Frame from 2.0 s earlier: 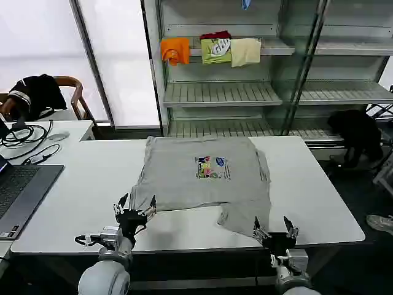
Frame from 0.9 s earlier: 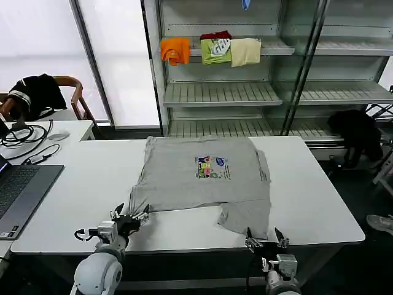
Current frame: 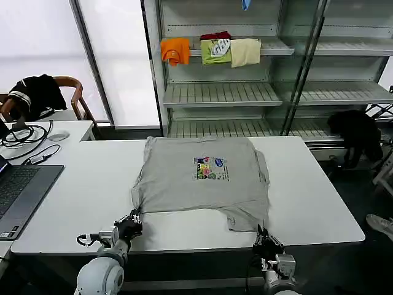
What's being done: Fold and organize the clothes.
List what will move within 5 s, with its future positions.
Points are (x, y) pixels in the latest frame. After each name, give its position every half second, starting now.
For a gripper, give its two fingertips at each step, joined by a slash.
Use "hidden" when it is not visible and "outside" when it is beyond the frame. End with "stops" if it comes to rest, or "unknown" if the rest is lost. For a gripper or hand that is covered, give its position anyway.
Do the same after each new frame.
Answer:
gray printed shirt: (203, 178) (203, 176) (203, 170) (202, 161) stops
robot's left gripper: (140, 210)/(140, 210) (139, 193)/(139, 193) (139, 171)/(140, 171) (139, 157)/(139, 157) (132, 157)/(151, 155) (129, 158)/(147, 157) (132, 169)/(151, 169) (132, 173)/(152, 173) (132, 176)/(151, 176) (138, 179)/(143, 179) (142, 182)/(142, 182)
robot's right gripper: (260, 219)/(260, 219) (260, 195)/(260, 195) (255, 162)/(255, 162) (244, 142)/(244, 142) (230, 140)/(249, 139) (230, 142)/(248, 144) (245, 154)/(264, 156) (255, 167)/(274, 168) (254, 174)/(273, 174) (262, 177)/(262, 177) (262, 180)/(262, 180)

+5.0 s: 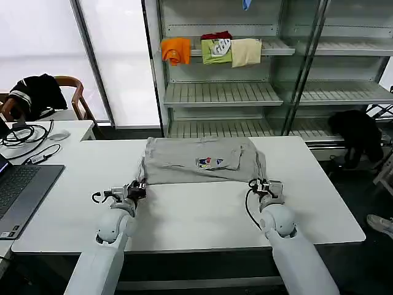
gray printed shirt: (202, 161) (203, 165) (205, 178) (207, 191) (209, 201) (209, 206) stops
robot's left gripper: (142, 182)/(142, 182) (139, 186)/(139, 186) (139, 197)/(139, 197) (133, 216)/(133, 216) (127, 229)/(127, 229) (115, 234)/(139, 234) (111, 219)/(136, 218) (111, 208)/(135, 207) (120, 194)/(142, 194) (129, 172)/(149, 173) (128, 167)/(146, 167)
robot's right gripper: (262, 180)/(262, 180) (269, 184)/(269, 184) (271, 192)/(271, 192) (278, 212)/(278, 212) (268, 227)/(293, 228) (271, 226)/(297, 228) (266, 215)/(291, 215) (258, 202)/(281, 201) (248, 178)/(268, 177) (233, 151)/(251, 150) (231, 145)/(249, 144)

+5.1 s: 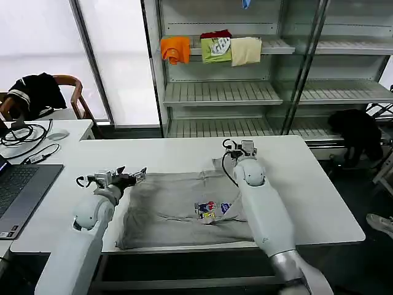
gray printed shirt: (208, 206) (208, 206) (208, 206) (208, 207) (208, 207) (207, 209) (206, 212) (206, 214) (206, 219) stops
robot's left gripper: (127, 168)/(146, 168) (128, 171)/(146, 171) (138, 174)/(139, 174) (142, 176)/(142, 176) (144, 176)/(144, 176) (144, 172)/(144, 172) (138, 173)/(139, 173) (137, 185)/(137, 185) (138, 198)/(138, 199) (129, 203)/(150, 208) (128, 201)/(149, 205)
robot's right gripper: (232, 146)/(249, 145) (234, 150)/(251, 150) (235, 155)/(251, 154) (244, 159)/(244, 159) (247, 157)/(247, 157) (248, 147)/(248, 147) (256, 151)/(256, 151) (265, 173)/(265, 173) (272, 190)/(272, 190) (259, 200)/(281, 201) (262, 204)/(285, 205)

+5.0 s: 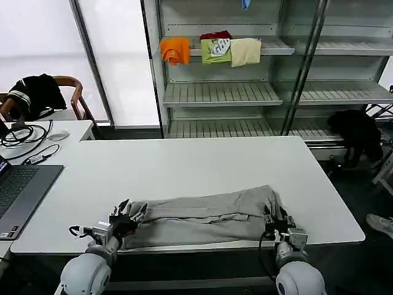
gray printed shirt: (206, 220) (206, 220) (207, 220) (208, 220) (202, 219) (165, 213) (107, 206) (113, 206) (128, 206) (138, 206) (139, 207)
robot's left gripper: (128, 201)/(149, 205) (123, 203)/(144, 206) (129, 210)/(147, 210) (141, 215)/(142, 215) (139, 216)/(139, 216) (96, 205)/(96, 205) (33, 187)/(33, 187) (75, 182)/(75, 182) (126, 184)/(126, 184) (155, 188)/(155, 188) (158, 191)/(176, 196)
robot's right gripper: (262, 204)/(285, 205) (270, 187)/(295, 187) (275, 179)/(301, 179) (278, 175)/(304, 176) (283, 173)/(309, 174) (281, 171)/(307, 173) (279, 171)/(304, 172) (285, 175)/(311, 178) (287, 182)/(312, 185) (286, 186)/(312, 189) (282, 190)/(308, 193)

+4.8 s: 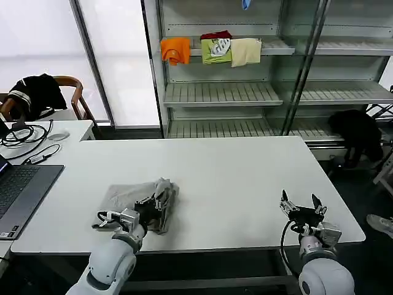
gray printed shirt: (138, 207) (141, 207) (144, 207) (144, 207) (144, 207) (144, 207) (145, 207) (137, 207) (99, 204) (61, 199) (87, 194)
robot's left gripper: (163, 193)/(163, 193) (162, 189)/(182, 195) (162, 181)/(182, 182) (120, 182)/(141, 180) (107, 191)/(127, 189) (106, 198)/(126, 196) (119, 202)/(120, 202) (118, 202)/(118, 202) (79, 196)/(79, 196) (26, 179)/(26, 179) (88, 171)/(88, 171)
robot's right gripper: (285, 189)/(310, 192) (283, 190)/(308, 193) (278, 187)/(302, 189) (267, 183)/(291, 184) (267, 183)/(291, 183) (267, 183)/(291, 184) (267, 183)/(291, 184) (268, 182)/(291, 183) (266, 181)/(290, 182) (267, 181)/(291, 182) (272, 186)/(295, 188)

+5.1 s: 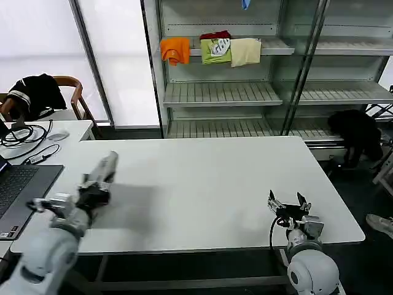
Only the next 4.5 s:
gray printed shirt: (95, 194) (154, 200) (163, 203) (165, 203) (165, 203) (165, 203) (167, 203) (179, 202) (197, 200) (206, 198)
robot's left gripper: (112, 174)/(112, 174) (174, 186)/(195, 191) (189, 182)/(210, 187) (145, 170)/(167, 173) (111, 171)/(134, 171) (104, 174)/(127, 173) (102, 176)/(125, 175) (103, 178)/(126, 177) stops
robot's right gripper: (272, 188)/(295, 190) (272, 192)/(295, 194) (263, 193)/(285, 194) (233, 189)/(253, 191) (202, 188)/(222, 190) (194, 198)/(207, 199) (199, 203)/(199, 203) (209, 196)/(209, 196) (236, 192)/(236, 192) (237, 186)/(257, 186)

